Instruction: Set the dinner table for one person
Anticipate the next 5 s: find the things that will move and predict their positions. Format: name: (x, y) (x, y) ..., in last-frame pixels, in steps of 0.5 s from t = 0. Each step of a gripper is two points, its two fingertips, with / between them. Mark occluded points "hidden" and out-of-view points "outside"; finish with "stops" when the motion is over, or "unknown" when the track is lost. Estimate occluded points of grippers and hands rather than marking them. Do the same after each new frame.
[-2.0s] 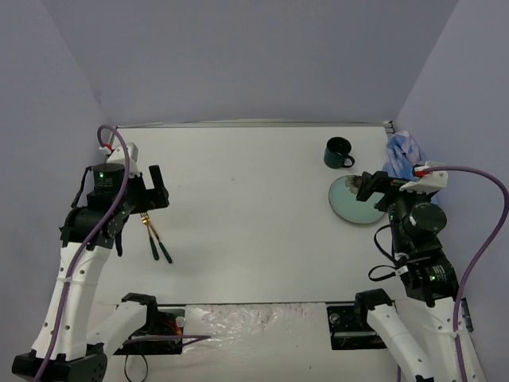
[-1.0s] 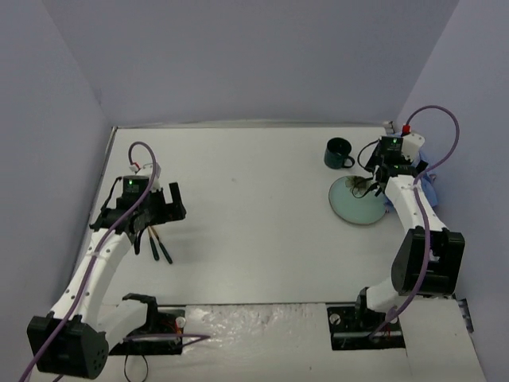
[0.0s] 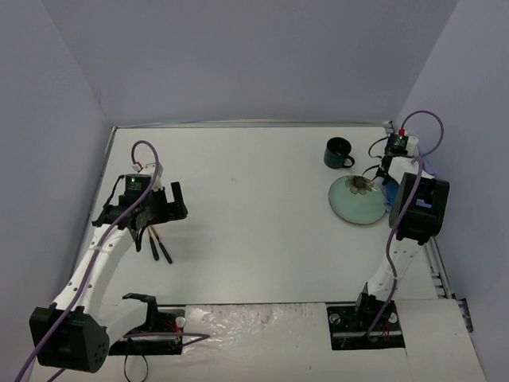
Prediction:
blue Elsa cloth placemat: (410, 175) (404, 162) (357, 151) (269, 157) (257, 197) (266, 228) (266, 228) (266, 229) (266, 228) (264, 227) (265, 224)
robot's left gripper: (157, 216)/(186, 210) (157, 215)/(186, 210) (153, 196)/(184, 189) (148, 194)/(180, 187) (148, 199)/(179, 191) (170, 220)/(197, 210) (171, 234)/(197, 223) (169, 236)/(196, 225) (169, 240)/(196, 229) (169, 240)/(196, 229) (172, 228)/(198, 217)
robot's right gripper: (388, 177)/(400, 181) (399, 167)/(401, 168) (380, 110)/(382, 110) (282, 105)/(284, 105) (267, 186)/(274, 184) (270, 214)/(296, 205) (227, 190)/(240, 170) (221, 200)/(230, 182) (221, 197)/(225, 189) (221, 190)/(221, 189) (241, 183)/(242, 181)

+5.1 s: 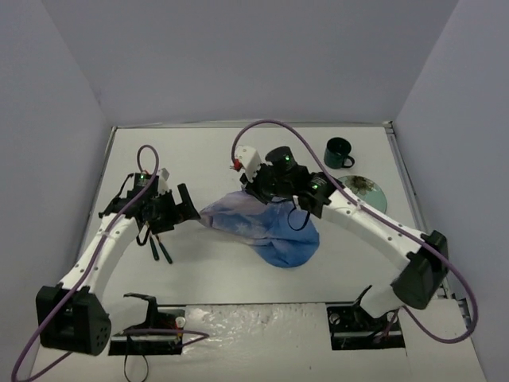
blue Elsa cloth placemat: (266, 224) (263, 239) (265, 244) (267, 248) (268, 250) (269, 251) (269, 251) (269, 251) (266, 250) (245, 237) (235, 230)
robot's left gripper: (173, 227)/(199, 216) (181, 214)/(206, 203) (210, 223)/(234, 221) (222, 229)/(245, 233) (239, 235)/(261, 249) (278, 250)/(297, 272) (278, 255)/(293, 273) (284, 263)/(286, 266) (262, 224)/(264, 225) (195, 175)/(197, 175) (188, 176)/(191, 176)
robot's right gripper: (246, 191)/(247, 189) (265, 245)/(266, 243) (267, 252)/(273, 247) (277, 251)/(289, 248) (290, 227)/(318, 233) (334, 192)/(361, 207) (330, 195)/(357, 209) (329, 197)/(356, 210) (314, 209)/(340, 219) (285, 227)/(310, 231) (260, 256)/(283, 256)

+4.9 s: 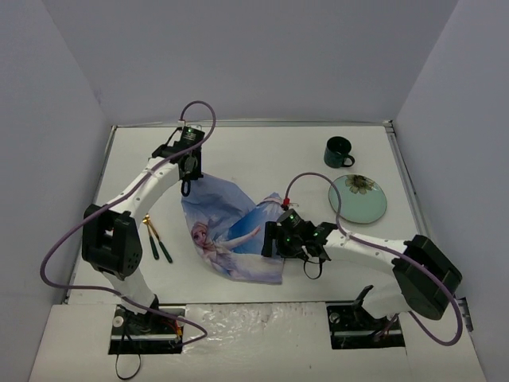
blue Elsa cloth placemat: (237, 231) (222, 224) (219, 218) (218, 219) (214, 217) (191, 179) (172, 183) (167, 184) (199, 176) (160, 168) (171, 204)
robot's left gripper: (189, 177)/(191, 177) (171, 170)/(173, 170) (167, 173)/(169, 172) (166, 174)/(168, 174) (159, 171)/(161, 171) (111, 115)/(114, 114) (76, 110)/(79, 109) (80, 94)/(83, 93) (96, 90)/(98, 89) (54, 94)/(57, 93) (118, 90)/(121, 89)
robot's right gripper: (263, 253)/(286, 254) (259, 238)/(280, 239) (247, 253)/(268, 249) (247, 254)/(267, 251) (264, 254)/(265, 254) (271, 189)/(273, 189) (273, 205)/(275, 204) (263, 218)/(265, 217) (275, 188)/(276, 188) (264, 202)/(265, 201) (262, 220)/(264, 219)

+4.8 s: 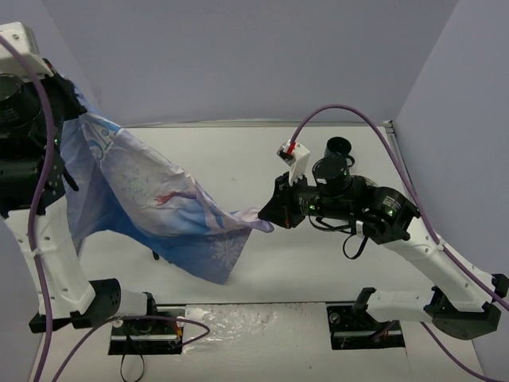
blue Elsa cloth placemat: (153, 197) (207, 217) (224, 217) (228, 213) (229, 212) (229, 212) (229, 212) (229, 212) (231, 209) stops
robot's left gripper: (75, 83)/(78, 83) (174, 137)/(176, 137) (191, 131)/(193, 132) (206, 128)/(209, 128) (185, 136)/(203, 133) (177, 175)/(199, 169) (185, 211)/(206, 207) (186, 217)/(204, 213) stops
robot's right gripper: (259, 214)/(261, 213) (279, 228)/(281, 228) (301, 215)/(303, 215) (309, 211)/(311, 212) (310, 206)/(326, 212) (280, 173)/(304, 167) (255, 188)/(275, 172) (249, 187)/(267, 171) (281, 165)/(303, 153) (266, 160)/(289, 150) (273, 210)/(297, 208)

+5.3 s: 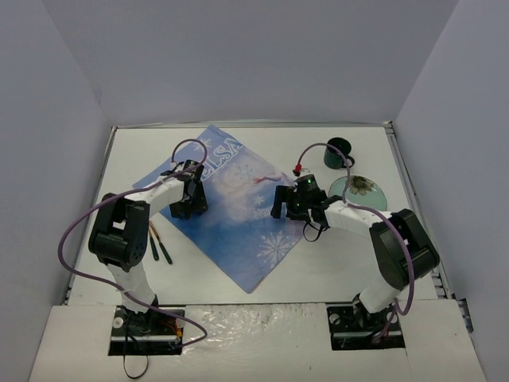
robot's left gripper: (181, 216)/(198, 212) (172, 217)/(189, 213) (163, 219)/(181, 215) (172, 210)/(190, 207) (171, 212)/(188, 208) (165, 186)/(192, 178) (163, 218)/(192, 212) (168, 214)/(195, 209) stops
robot's right gripper: (272, 213)/(296, 214) (266, 219)/(288, 224) (261, 216)/(284, 221) (284, 209)/(304, 217) (295, 211)/(316, 220) (325, 188)/(346, 204) (353, 210)/(367, 234) (358, 213)/(362, 234) (361, 205)/(363, 225) (364, 210)/(364, 220) (369, 220)/(369, 222)

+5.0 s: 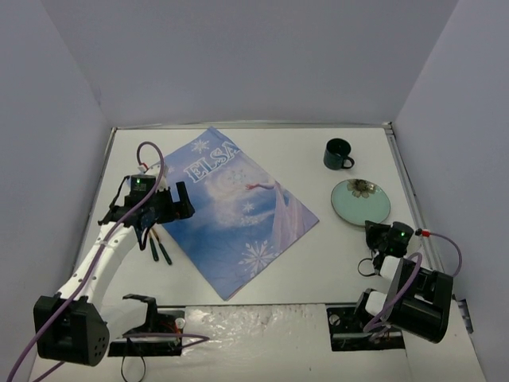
light green flower plate: (360, 203) (347, 182) (270, 175) (227, 187) (222, 193) stops
robot's left gripper: (166, 214)/(193, 208) (166, 215)/(193, 209) (161, 214)/(189, 209) (156, 214)/(185, 208) stops
robot's right gripper: (369, 220)/(368, 222) (365, 196)/(365, 198) (287, 181)/(288, 182) (250, 188)/(251, 189) (244, 192)/(245, 193) (245, 197)/(249, 201) (286, 166)/(306, 170) (336, 150)/(359, 148) (341, 161)/(360, 156) (340, 162)/(351, 159) (342, 158)/(345, 157)

